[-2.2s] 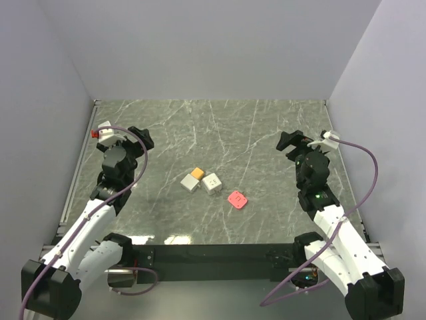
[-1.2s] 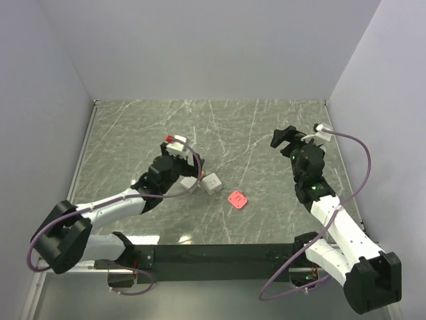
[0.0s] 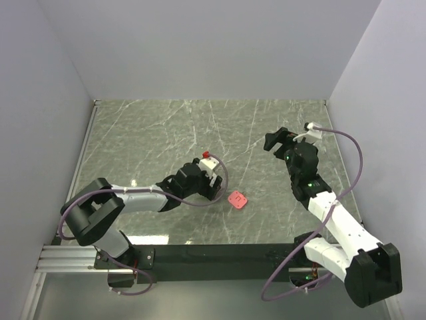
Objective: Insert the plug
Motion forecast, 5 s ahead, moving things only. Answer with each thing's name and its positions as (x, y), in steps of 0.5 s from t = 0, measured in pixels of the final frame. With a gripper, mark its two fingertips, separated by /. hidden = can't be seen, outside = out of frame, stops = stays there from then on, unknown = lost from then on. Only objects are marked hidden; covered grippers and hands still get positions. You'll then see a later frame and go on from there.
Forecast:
pink plug adapter: (238, 199) (238, 199) (238, 199) (238, 199) (237, 199) (234, 199) (234, 198) hidden (217, 177) stops
white cube socket: (212, 183) hidden hidden hidden (212, 171) stops
robot's left gripper: (206, 175)/(220, 187) (208, 171)/(220, 179) (203, 167)/(217, 171) (201, 169)/(220, 173) (193, 174)/(213, 177) (190, 175)/(210, 178) (189, 175)/(209, 177) (188, 170)/(207, 175) (190, 169)/(206, 175) (191, 171)/(205, 175) (198, 173)/(210, 178)
robot's right gripper: (267, 134)/(286, 141) (257, 144)/(274, 150) (243, 169)/(261, 175) (236, 186)/(254, 193) (225, 194)/(244, 202) (228, 195)/(246, 205) (227, 194)/(242, 200) (218, 169)/(234, 166) (208, 176)/(223, 166) (209, 181)/(224, 171) (207, 185)/(220, 174)

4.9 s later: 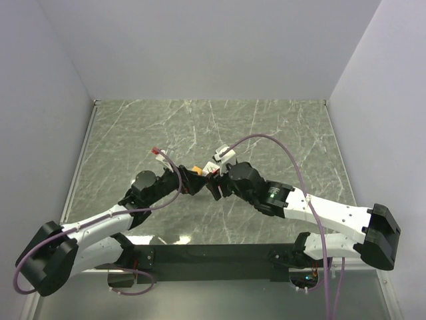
pink plug adapter: (215, 179) (214, 181) (214, 180) (214, 177) (214, 159) (214, 143) (218, 138) (224, 142) (229, 143) (239, 127) (243, 133)
robot's left gripper: (197, 173)/(209, 178) (205, 174)/(212, 177) (212, 176)/(216, 178) (214, 173)/(216, 174) (216, 154)/(218, 155) (206, 138)/(208, 139) (211, 135)/(212, 137) (217, 139)/(217, 141) (223, 141)/(223, 144) (208, 138)/(218, 148) (197, 157)/(212, 161)
robot's right gripper: (207, 184)/(221, 173) (204, 187)/(218, 176) (209, 185)/(222, 173) (210, 181)/(224, 169) (213, 162)/(232, 149) (222, 144)/(240, 136) (225, 145)/(231, 137) (225, 147)/(227, 140) (228, 146)/(229, 144) (240, 124)/(243, 122) (242, 136)/(245, 136)

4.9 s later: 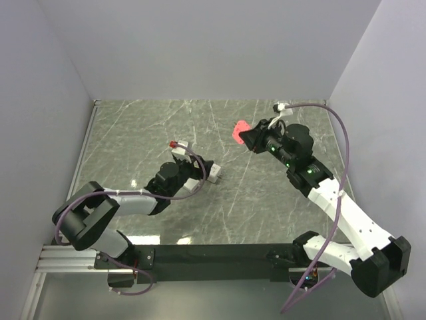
pink plug adapter: (242, 132) (245, 142) (243, 144) (245, 150) (250, 167) (245, 187) stops
white cube socket: (214, 173) (214, 173) (214, 173) (219, 177) (232, 184) (235, 188) stops
robot's left gripper: (197, 156)/(212, 161) (201, 162)/(218, 170) (203, 166)/(220, 174) (210, 170)/(221, 178) (227, 179)/(233, 192) (235, 183)/(238, 197) stops
robot's right gripper: (241, 133)/(244, 132) (244, 142)/(247, 142) (242, 144)/(245, 143) (243, 146)/(246, 146) (250, 167)/(254, 167) (243, 188)/(246, 187) stops

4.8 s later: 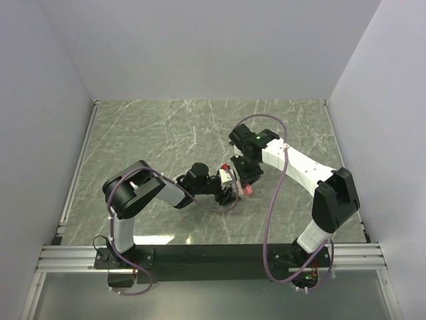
pink plug adapter: (246, 187) (245, 186) (245, 186) (244, 186) (244, 186) (243, 186) (244, 182) (245, 179) (246, 175) (235, 161) (231, 157)
white cube socket: (237, 189) (237, 189) (237, 189) (237, 189) (237, 190) (236, 190) (237, 187) (238, 184) (238, 182) (230, 170) (226, 167)
robot's left gripper: (236, 185)/(240, 198) (236, 185)/(240, 198) (236, 185)/(240, 198) (236, 185)/(239, 198) (236, 185)/(239, 198) (235, 185)/(239, 199) (235, 186)/(239, 199) (235, 183)/(239, 195) (236, 174)/(241, 186) (226, 164)/(234, 173) (213, 159)/(228, 170)
robot's right gripper: (244, 187)/(248, 185) (243, 186)/(247, 185) (242, 187)/(246, 186) (242, 188)/(246, 187) (242, 188)/(245, 186) (240, 189)/(243, 187) (240, 188)/(243, 187) (233, 184)/(250, 181) (243, 171)/(264, 170) (245, 148)/(265, 150) (240, 119)/(261, 120)

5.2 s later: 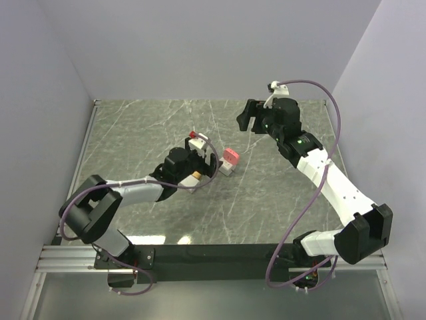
small orange plug: (196, 173) hidden hidden hidden hidden (204, 136) (205, 136) (208, 137) (209, 135) (208, 132) (206, 131)
robot's left gripper: (206, 151)/(222, 162) (192, 163)/(209, 172) (190, 167)/(204, 173) (195, 167)/(203, 169) (205, 134)/(211, 133) (204, 133)/(206, 130) (206, 129)/(206, 125) (211, 133)/(211, 128) (211, 130)/(210, 126) stops
robot's right gripper: (238, 118)/(258, 118) (233, 120)/(252, 119) (233, 122)/(252, 121) (231, 127)/(250, 123) (228, 138)/(243, 134) (212, 143)/(225, 137) (206, 147)/(218, 140) (202, 145)/(213, 138) (204, 139)/(212, 135) (202, 137)/(211, 133) (200, 135)/(212, 129)

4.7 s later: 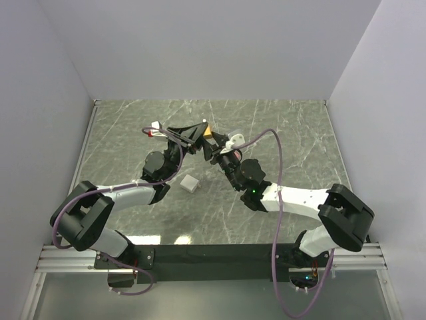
small orange plug: (207, 131) (206, 131) (208, 129) (214, 121) (226, 145) (238, 171) (240, 177) (244, 173) (238, 173) (230, 170) (230, 169)
robot's left gripper: (209, 128)/(207, 123) (208, 128)/(206, 123) (210, 126)/(209, 121) (214, 136)/(212, 130) (195, 142)/(196, 136) (206, 156)/(212, 155) (210, 158)/(221, 159) (212, 143)/(224, 143) (220, 143)/(231, 145) (224, 149)/(235, 152) (214, 152)/(226, 153)
robot's right gripper: (201, 136)/(211, 131) (200, 133)/(210, 128) (203, 130)/(212, 126) (211, 124)/(219, 121) (229, 136)/(236, 132) (236, 177)/(242, 174) (238, 185)/(245, 183) (243, 176)/(250, 176) (234, 177)/(241, 176) (228, 176)/(235, 175) (229, 175)/(236, 174)

